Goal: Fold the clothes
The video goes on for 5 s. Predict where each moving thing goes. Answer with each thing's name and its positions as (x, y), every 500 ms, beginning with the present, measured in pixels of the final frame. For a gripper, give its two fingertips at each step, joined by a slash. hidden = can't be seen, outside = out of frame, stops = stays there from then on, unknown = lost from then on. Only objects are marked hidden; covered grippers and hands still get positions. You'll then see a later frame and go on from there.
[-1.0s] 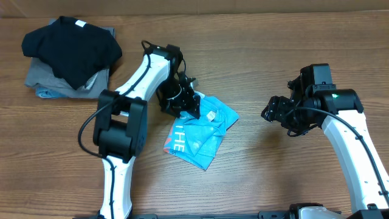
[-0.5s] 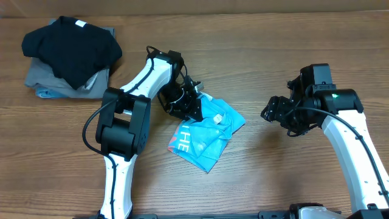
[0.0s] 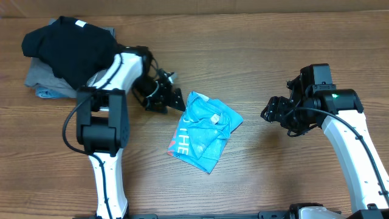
light blue printed T-shirt: (204, 131) (205, 132) (189, 102) (158, 57) (87, 48) (72, 46) stops
robot's left gripper: (168, 112)/(185, 109) (191, 122)/(207, 122) (202, 134)/(203, 134) (145, 47)/(145, 47) (29, 55)/(46, 38) (38, 68)/(57, 51) (101, 65)/(144, 81) (94, 108)/(137, 113) (93, 114)/(134, 115) (100, 111)/(139, 113) (101, 111)/(140, 113)
robot's right gripper: (262, 115)/(281, 123) (262, 113)/(280, 120) (261, 122)/(277, 129) (261, 123)/(277, 129) (260, 123)/(275, 130) (261, 116)/(277, 123) (284, 125)/(316, 120) (287, 129)/(319, 124) (280, 132)/(312, 129) (274, 123)/(305, 114) (261, 133)/(288, 124)

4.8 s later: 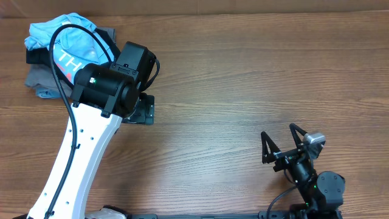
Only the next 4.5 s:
robot's left gripper: (101, 111)/(140, 113) (101, 111)/(140, 113) (101, 111)/(140, 113) (98, 102)/(138, 101) (83, 116)/(121, 112) (100, 129)/(132, 126) stops

